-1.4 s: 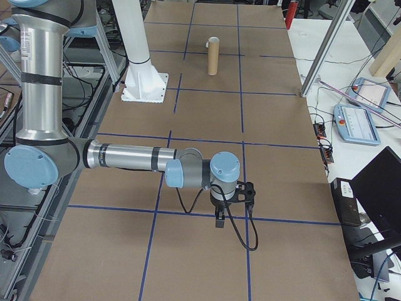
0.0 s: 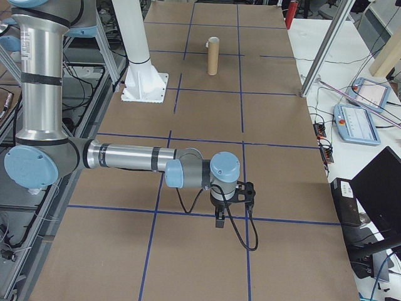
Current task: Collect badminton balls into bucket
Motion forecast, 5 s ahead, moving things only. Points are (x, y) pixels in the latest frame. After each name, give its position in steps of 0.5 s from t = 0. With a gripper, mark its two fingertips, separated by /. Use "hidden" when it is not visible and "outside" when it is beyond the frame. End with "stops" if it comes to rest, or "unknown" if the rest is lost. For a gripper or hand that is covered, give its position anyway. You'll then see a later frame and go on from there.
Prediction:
left gripper: outside outside outside (217, 13)/(219, 13) (214, 20)/(217, 18) (211, 26)/(215, 24) (209, 33)/(214, 30) (208, 37)/(214, 34) (208, 38)/(215, 36) (209, 39)/(215, 37) (208, 40)/(212, 38)

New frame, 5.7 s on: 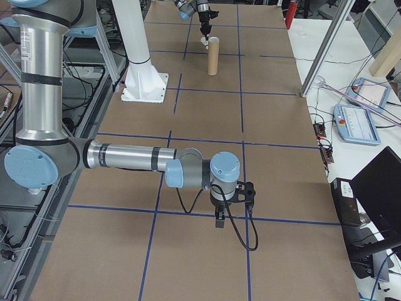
white shuttlecock: (205, 42) (203, 36) (209, 27) (216, 17) (225, 8) (229, 5) (221, 11) (213, 17) (213, 22) (214, 27) (214, 32)
left gripper: (206, 40)/(208, 39) (205, 34)/(206, 33) (209, 25)/(211, 24) (213, 18)/(214, 16) outside outside outside (211, 17)/(212, 16) (212, 21)/(213, 20) (212, 26)/(214, 25) (212, 31)/(214, 30)

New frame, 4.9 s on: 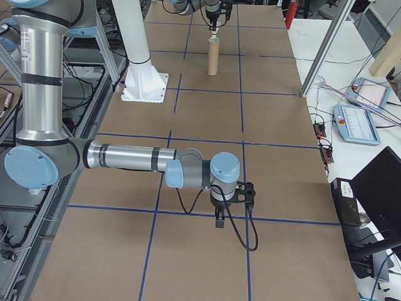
white shuttlecock: (214, 31) (214, 34) (214, 38) stops
left gripper: (212, 31)/(214, 29) (211, 33)/(213, 32) (210, 36)/(213, 35) (209, 38)/(212, 38) (219, 26)/(222, 29) (227, 15)/(231, 20) outside outside outside outside outside

